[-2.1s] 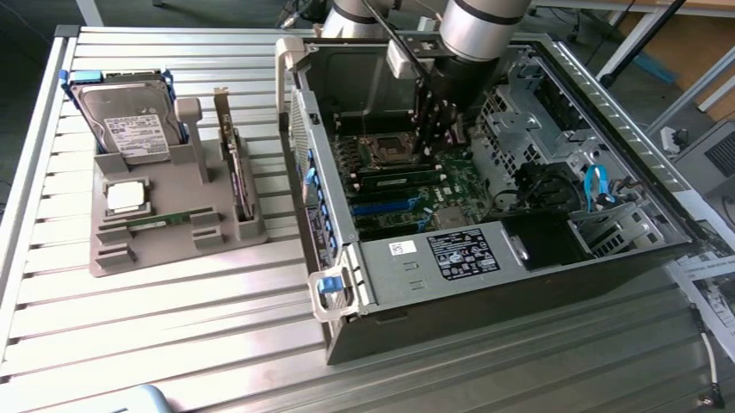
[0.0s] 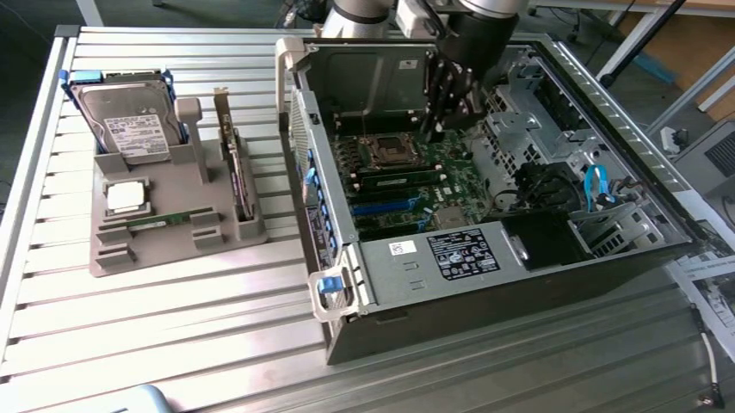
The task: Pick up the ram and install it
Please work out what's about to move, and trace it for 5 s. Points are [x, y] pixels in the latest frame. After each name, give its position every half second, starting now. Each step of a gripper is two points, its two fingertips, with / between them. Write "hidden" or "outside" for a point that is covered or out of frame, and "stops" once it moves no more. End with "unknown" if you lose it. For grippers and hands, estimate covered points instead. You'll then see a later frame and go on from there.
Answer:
gripper: [429, 131]/[433, 139] [430, 127]/[435, 135] [432, 124]/[436, 132] [433, 123]/[437, 131] [433, 123]/[437, 131] [433, 123]/[437, 131] [435, 126]/[435, 127] [435, 126]/[435, 126] [435, 126]/[435, 126] [435, 126]/[435, 126] [443, 126]/[443, 126]

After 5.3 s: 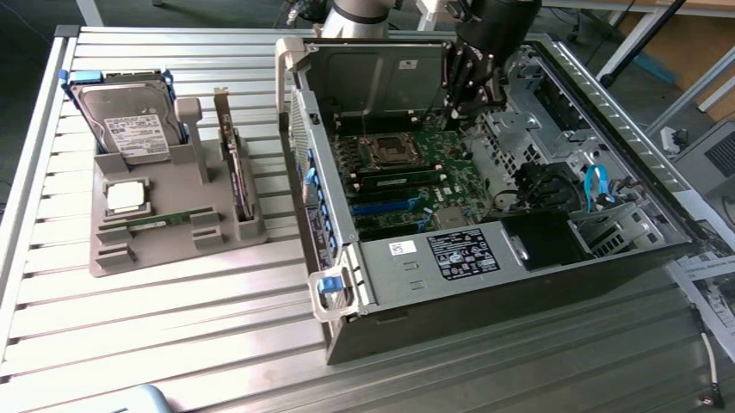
gripper: [451, 125]/[451, 125] [463, 124]/[464, 125] [465, 124]/[466, 124] [464, 127]/[464, 127] [461, 132]/[461, 132] [459, 137]/[459, 137] [457, 141]/[457, 142] [454, 147]/[454, 147] [452, 151]/[452, 151] [450, 155]/[450, 156] [448, 159]/[448, 160]

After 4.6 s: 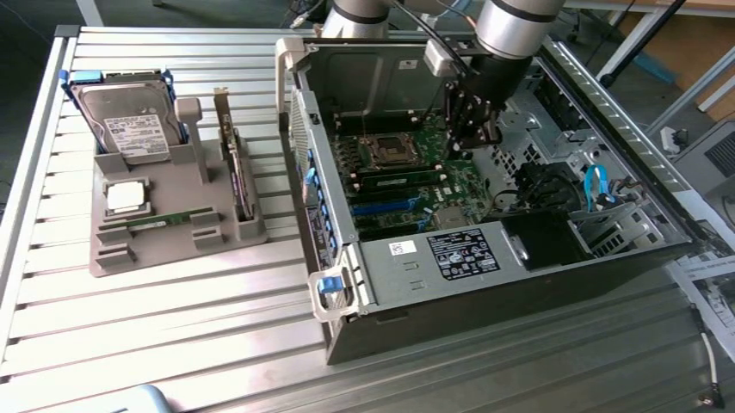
gripper: [450, 156]/[450, 156] [448, 160]/[448, 160] [446, 164]/[446, 164] [446, 165]/[446, 165] stops

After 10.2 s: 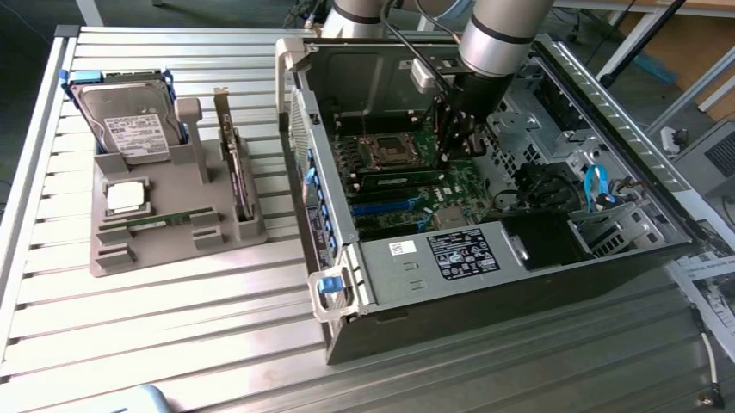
gripper: [436, 166]/[436, 167] [429, 167]/[429, 167] [422, 168]/[422, 168] [414, 168]/[415, 169] [409, 169]/[409, 169] [404, 169]/[404, 170] stops

